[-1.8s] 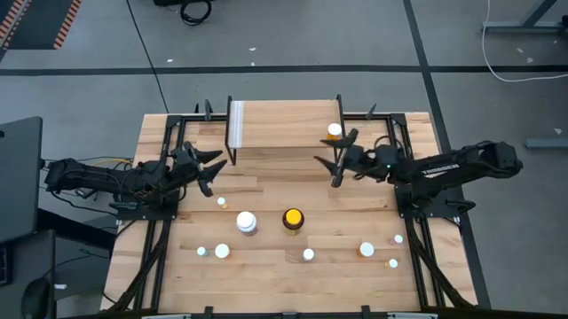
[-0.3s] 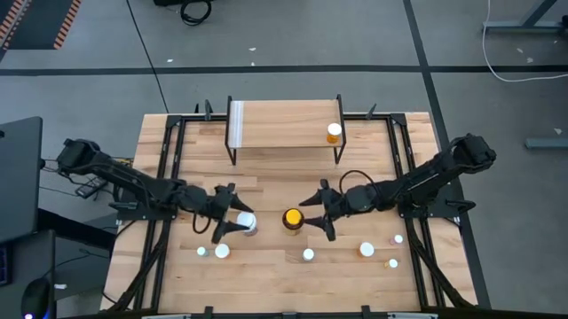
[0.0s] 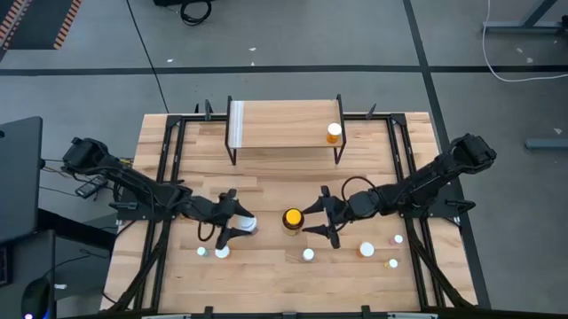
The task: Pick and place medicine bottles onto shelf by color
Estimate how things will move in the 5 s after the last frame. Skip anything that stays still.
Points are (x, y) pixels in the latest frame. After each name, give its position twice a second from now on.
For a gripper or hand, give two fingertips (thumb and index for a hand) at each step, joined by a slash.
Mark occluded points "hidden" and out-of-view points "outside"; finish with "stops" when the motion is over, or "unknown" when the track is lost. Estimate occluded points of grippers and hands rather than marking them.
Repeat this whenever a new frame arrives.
large white bottle: (247, 223) (247, 223) (247, 226) (247, 225) (247, 234) (248, 244) (250, 246) (254, 246) (260, 246) (269, 245) (275, 245)
robot's left gripper: (254, 218)/(252, 234) (255, 212)/(255, 229) (256, 214)/(256, 229) (255, 213)/(256, 230) (253, 209)/(256, 228) (253, 210)/(257, 228) (247, 237)/(254, 243) (252, 224)/(263, 231) (255, 223)/(269, 230) (258, 230)/(274, 237) (262, 231)/(280, 232)
robot's right gripper: (302, 230)/(300, 214) (306, 238)/(303, 222) (307, 241)/(304, 225) (307, 241)/(304, 225) (309, 244)/(305, 228) (309, 244)/(305, 228) (307, 240)/(304, 224) (309, 232)/(306, 217) (312, 230)/(308, 215) (311, 224)/(306, 209) (311, 224)/(306, 210)

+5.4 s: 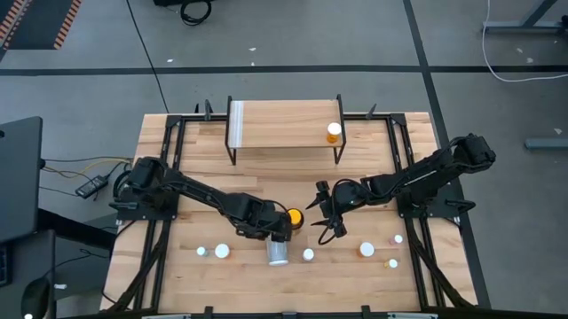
large white bottle: (276, 245) (278, 246) (269, 246) (266, 244) (258, 232) (259, 190) (258, 144) (248, 121) stops
robot's left gripper: (265, 238)/(282, 240) (267, 243)/(284, 245) (255, 241)/(272, 244) (255, 236)/(270, 241) (250, 229)/(264, 233) (251, 188)/(264, 193) (250, 143)/(264, 150) (240, 123)/(255, 126) (236, 121)/(250, 123) stops

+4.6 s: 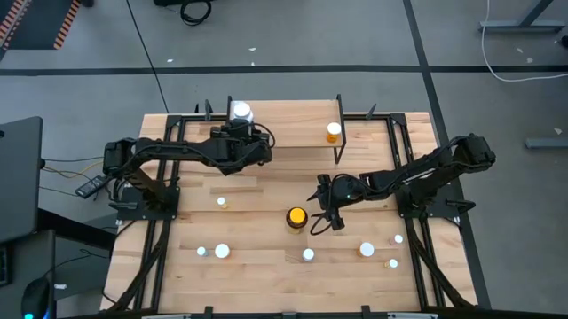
robot's left gripper: (235, 122)/(252, 124) (236, 122)/(253, 125) (236, 126)/(253, 130) (236, 130)/(253, 136) (235, 131)/(257, 139) (234, 153)/(255, 162) (216, 188)/(238, 197) (215, 190)/(237, 199) (215, 197)/(237, 205) (206, 197)/(229, 205) (211, 193)/(233, 202)

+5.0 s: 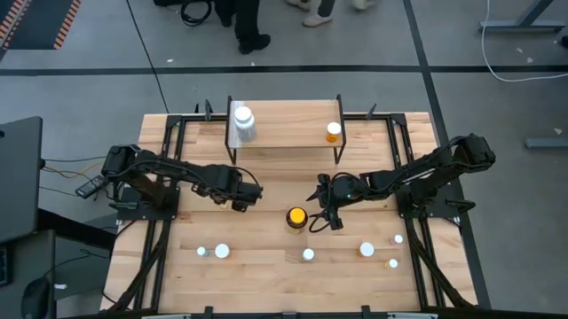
brown bottle with yellow cap: (296, 220) (296, 220) (296, 220) (296, 220) (296, 220) (296, 220) (294, 211) (293, 170) (295, 126) (311, 96) (317, 93)
robot's left gripper: (211, 193)/(232, 202) (213, 188)/(234, 198) (215, 188)/(236, 199) (226, 188)/(246, 199) (230, 184)/(251, 197) (231, 184)/(252, 196) (234, 182)/(255, 194) (234, 183)/(255, 194) (235, 185)/(256, 197) stops
robot's right gripper: (310, 216)/(306, 202) (311, 221)/(307, 206) (312, 232)/(305, 211) (304, 227)/(300, 204) (296, 230)/(294, 207) (291, 225)/(291, 206) (289, 217)/(289, 203) (287, 171)/(291, 157) (286, 118)/(293, 105) (305, 86)/(314, 76) (308, 84)/(317, 77)

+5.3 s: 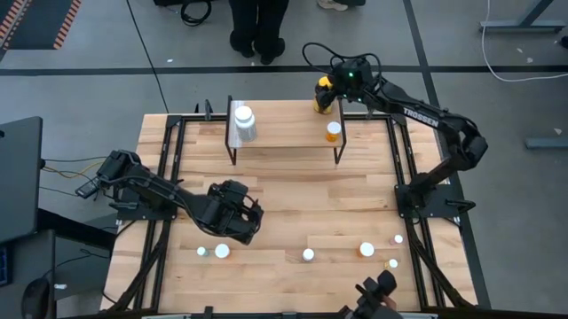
human hand: (369, 304)/(384, 297) (375, 307)/(390, 300) (386, 312)/(400, 305) outside outside outside outside outside outside outside outside
robot's right gripper: (317, 88)/(327, 81) (319, 91)/(331, 83) (322, 86)/(336, 76) (319, 102)/(331, 88) (305, 162)/(307, 142) (306, 215)/(304, 195) (321, 243)/(316, 222) (326, 254)/(321, 232) (319, 263)/(314, 242) (310, 268)/(305, 247) (309, 263)/(305, 243)

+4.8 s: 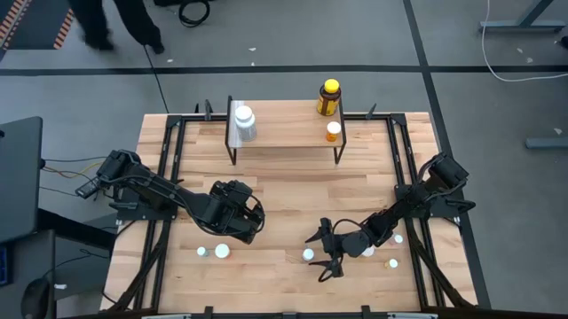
small white bottle: (308, 255) (308, 255) (307, 253) (305, 250) (304, 250) (303, 250) (303, 251) (301, 248) (299, 245) (297, 242) (298, 239)
robot's right gripper: (309, 263)/(305, 243) (308, 260)/(306, 245) (308, 258)/(306, 246) (301, 244)/(300, 232) (308, 253)/(305, 240) (305, 257)/(302, 238) (304, 256)/(302, 238) (304, 254)/(302, 240) (301, 248)/(300, 239) (301, 246)/(300, 239) (298, 250)/(296, 234)

